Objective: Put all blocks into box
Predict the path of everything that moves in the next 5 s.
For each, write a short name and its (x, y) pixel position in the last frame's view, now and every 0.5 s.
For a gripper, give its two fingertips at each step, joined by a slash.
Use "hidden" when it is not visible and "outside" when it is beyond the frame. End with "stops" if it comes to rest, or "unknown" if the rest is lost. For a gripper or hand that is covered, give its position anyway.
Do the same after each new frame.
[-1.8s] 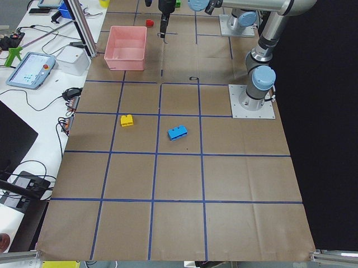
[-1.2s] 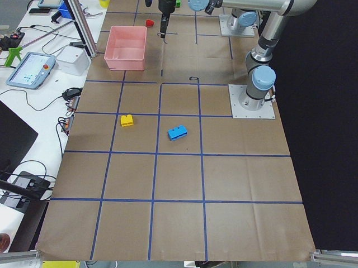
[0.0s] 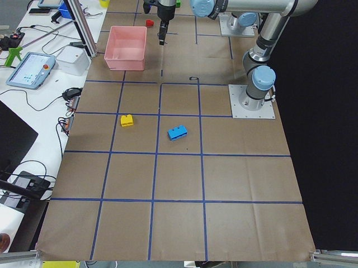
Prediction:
robot's left gripper: (162, 46)/(164, 35) (166, 74)/(165, 61) (181, 101)/(174, 86) (189, 105)/(178, 92) (187, 115)/(177, 102) (181, 128)/(172, 116) (177, 136)/(169, 124) (177, 138)/(169, 127) (178, 140)/(170, 128) stops
robot's right gripper: (169, 4)/outside (169, 5)/outside outside outside outside outside (175, 1)/outside (175, 5)/outside stops

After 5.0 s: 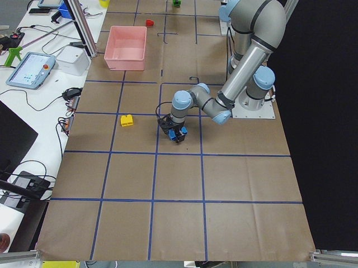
blue block: (177, 133) (178, 132) (178, 132) (175, 126) (166, 110) (157, 94) (145, 69) (137, 51) (133, 46) (130, 41) (131, 54)
green block: (177, 2) hidden hidden hidden hidden (122, 55) stops
robot's left gripper: (177, 141)/(170, 130) (177, 141)/(170, 130) (177, 138)/(171, 130) (176, 137)/(170, 129) (168, 132)/(163, 123) (155, 103)/(151, 93) (143, 75)/(142, 65) (130, 54)/(131, 45) (128, 40)/(129, 33) (127, 47)/(128, 40) (123, 47)/(125, 39)
robot's right gripper: (176, 5)/(175, 1) outside outside outside (123, 23)/(123, 20) (121, 31)/(121, 26) (123, 24)/(123, 18) outside (143, 2)/outside (144, 18)/(144, 11) (150, 28)/(150, 21)

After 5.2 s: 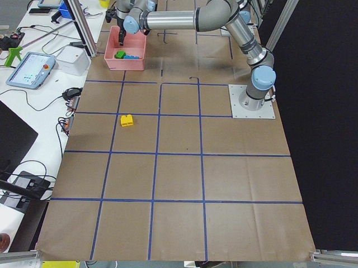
yellow block: (127, 120) (127, 120) (127, 120) (127, 120) (127, 120) (127, 120) (127, 120) (127, 120) (127, 122) (126, 120) (120, 96)
red block: hidden hidden hidden hidden (135, 23) (135, 29) (136, 38) (138, 44) (143, 41) (143, 41) hidden
robot's left gripper: (122, 46)/(124, 36) (116, 46)/(118, 36) (119, 63)/(118, 51) (122, 101)/(116, 88) (125, 115)/(117, 103) (131, 122)/(123, 111) (130, 126)/(122, 115) (131, 126)/(124, 116) (132, 126)/(126, 117) (131, 124)/(126, 116) (125, 113)/(120, 106)
robot's right gripper: (151, 28)/(151, 21) (150, 27)/(150, 20) (151, 26)/(151, 23) (145, 12)/(145, 10) (140, 17)/(140, 15) (130, 37)/(131, 36) (130, 40)/(131, 37) (130, 39)/(132, 35) (135, 30)/(136, 24) (156, 2)/outside outside

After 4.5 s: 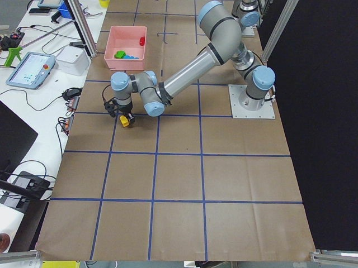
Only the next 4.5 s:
yellow block: (126, 120) (120, 96) (114, 73) (119, 66) (125, 60) (130, 54) (132, 51) stops
robot's left gripper: (131, 124)/(126, 116) (125, 113)/(120, 106) (118, 77)/(116, 69) (125, 47)/(125, 40) (128, 51)/(128, 44) (127, 51)/(127, 41) (130, 45)/(130, 34) (146, 52)/(147, 40) (161, 49)/(162, 38) (162, 47)/(162, 36)
robot's right gripper: (156, 2)/outside outside outside outside outside stops

